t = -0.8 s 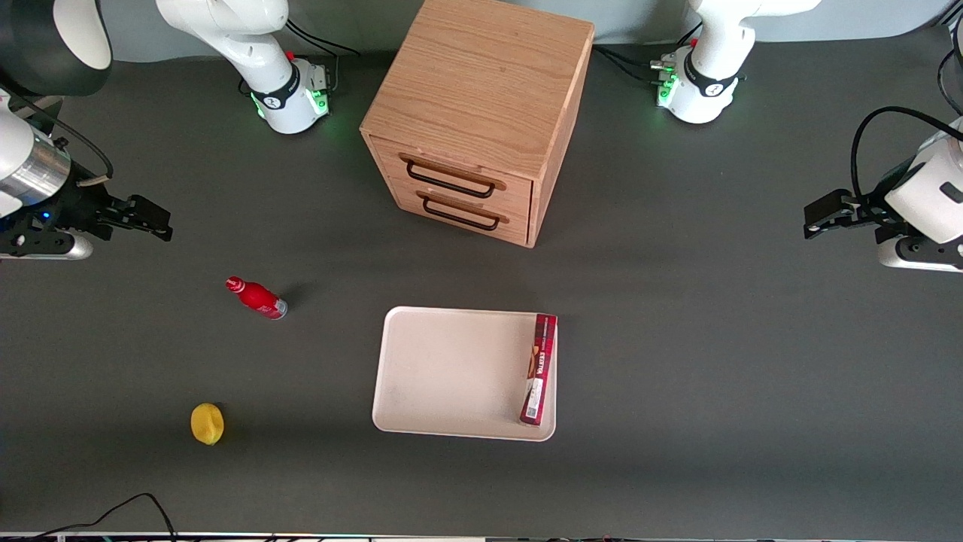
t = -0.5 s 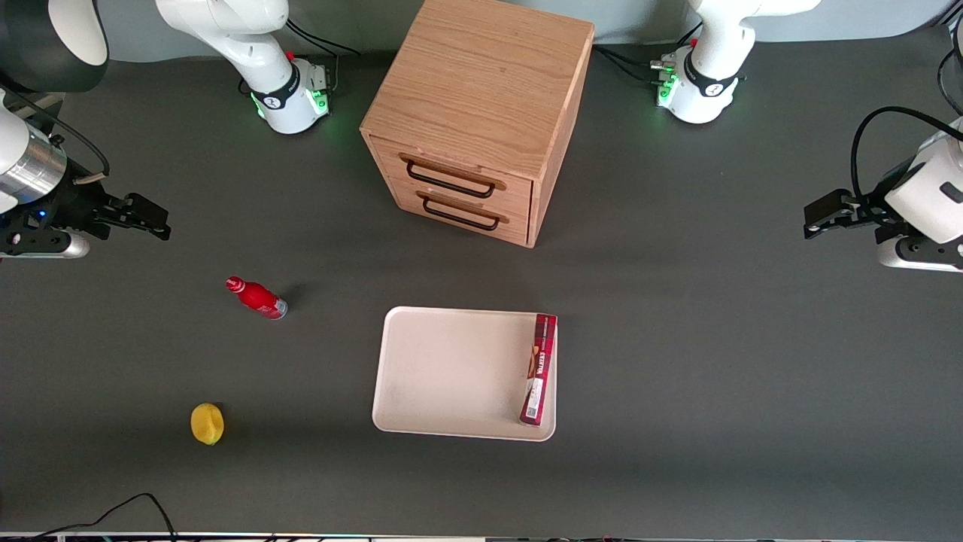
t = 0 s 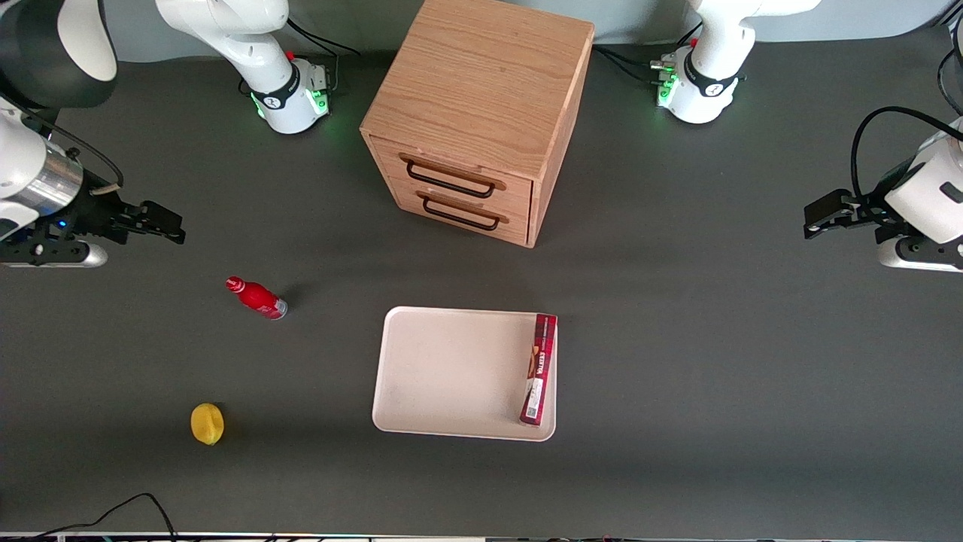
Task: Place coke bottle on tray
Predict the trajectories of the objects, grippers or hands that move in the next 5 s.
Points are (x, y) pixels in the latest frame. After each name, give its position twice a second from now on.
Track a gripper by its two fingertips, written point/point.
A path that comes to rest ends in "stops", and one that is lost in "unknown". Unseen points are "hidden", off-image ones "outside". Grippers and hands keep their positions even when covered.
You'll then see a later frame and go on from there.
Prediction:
red coke bottle: (259, 300) (259, 300) (259, 300) (259, 300) (259, 300) (240, 285) (224, 286) (242, 299) (343, 376) (383, 393) (392, 394)
gripper: (130, 240)/(182, 240) (184, 271)/(229, 271) (208, 283)/(250, 283) (224, 285)/(258, 284) (235, 287)/(249, 286) (208, 271)/(223, 271) (136, 231)/(154, 230) (210, 288)/(227, 290) (326, 365)/(342, 369) (364, 381)/(380, 384) (373, 384)/(389, 387)

